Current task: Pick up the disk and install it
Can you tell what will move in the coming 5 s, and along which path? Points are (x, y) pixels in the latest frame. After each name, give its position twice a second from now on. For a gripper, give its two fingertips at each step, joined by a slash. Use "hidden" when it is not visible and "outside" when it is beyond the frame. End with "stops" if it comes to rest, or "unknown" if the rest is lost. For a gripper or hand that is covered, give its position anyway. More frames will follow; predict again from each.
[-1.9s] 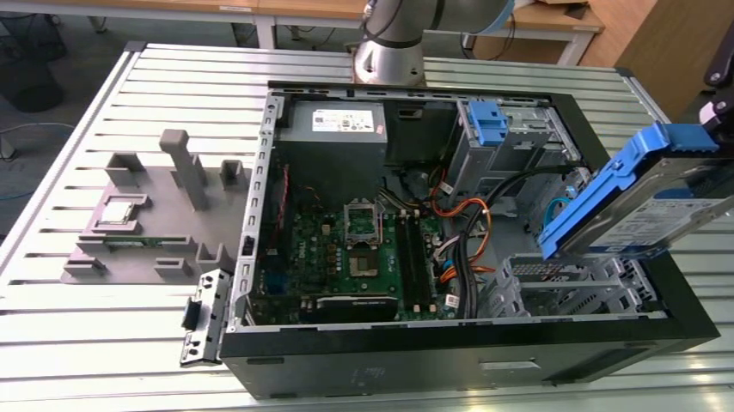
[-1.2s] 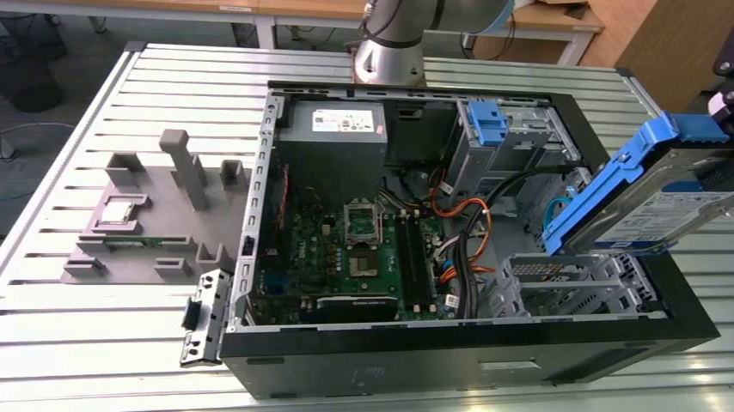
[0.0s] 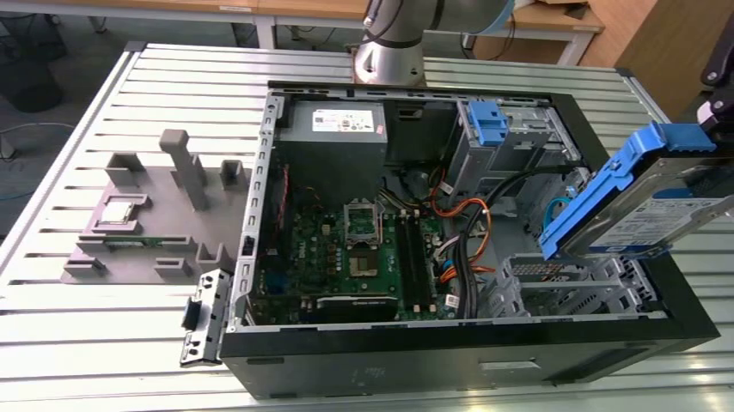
hard drive in blue caddy: (649, 199) (643, 199) (639, 204) (634, 212) (632, 213) (629, 214) (627, 216) (625, 218) (622, 220) (619, 222) (616, 224)
black robot gripper: (680, 167)/(690, 187) (674, 167)/(686, 187) (669, 172)/(681, 192) (664, 180)/(676, 200) (662, 181)/(673, 202) (659, 183)/(670, 204) (656, 185)/(667, 206) (653, 189)/(663, 209) (649, 192)/(659, 212) (646, 196)/(656, 216) (642, 197)/(651, 217)

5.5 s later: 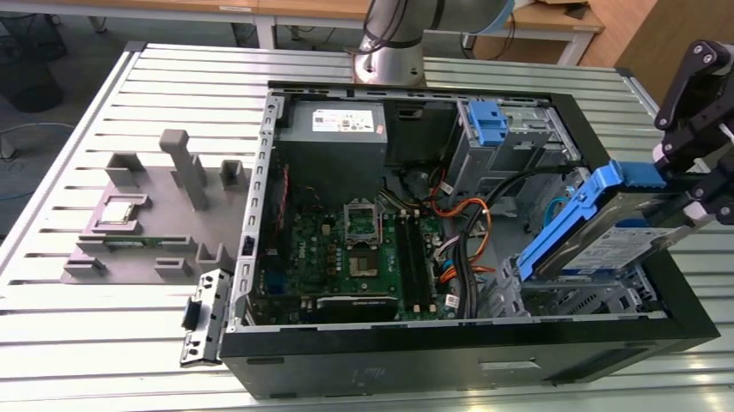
hard drive in blue caddy: (612, 224) (610, 223) (607, 222) (606, 223) (605, 223) (603, 224) (602, 225) (600, 225) (584, 241) (568, 257) (552, 273)
black robot gripper: (637, 198)/(646, 217) (634, 197)/(643, 216) (631, 196)/(640, 215) (630, 196)/(639, 215) (628, 196)/(637, 215) (626, 197)/(635, 216) (623, 199)/(632, 218) (620, 201)/(630, 220) (617, 201)/(629, 223) (614, 200)/(628, 226) (610, 199)/(628, 230)

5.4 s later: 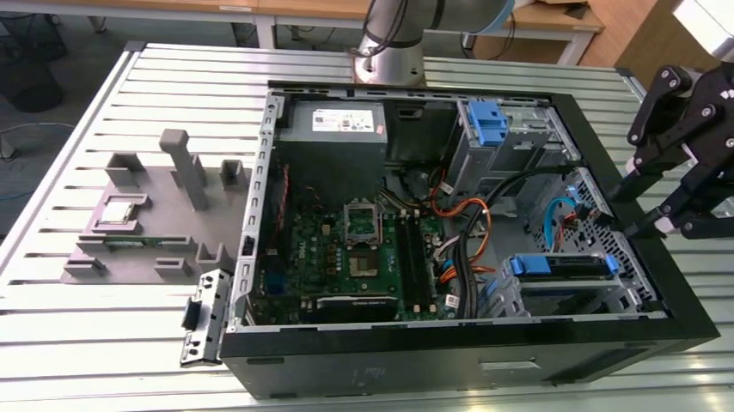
black robot gripper: (608, 198)/(627, 232) (600, 203)/(619, 238) (592, 208)/(610, 243) (587, 211)/(606, 246) (585, 212)/(604, 247) (585, 212)/(603, 247) (585, 212)/(603, 247) (585, 214)/(603, 248) (582, 217)/(600, 251) (578, 220)/(596, 255) (575, 222)/(592, 257)

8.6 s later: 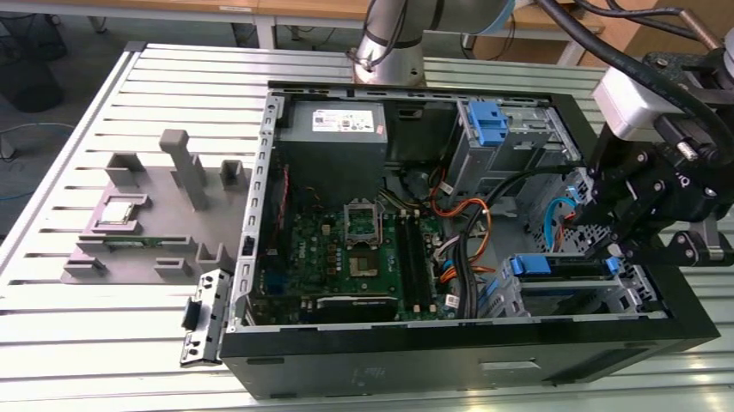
black robot gripper: (573, 221)/(589, 256) (575, 219)/(592, 254) (577, 217)/(594, 251) (578, 215)/(595, 250) (578, 215)/(595, 249) (576, 212)/(593, 246) (571, 204)/(587, 237) (565, 195)/(580, 229) stops

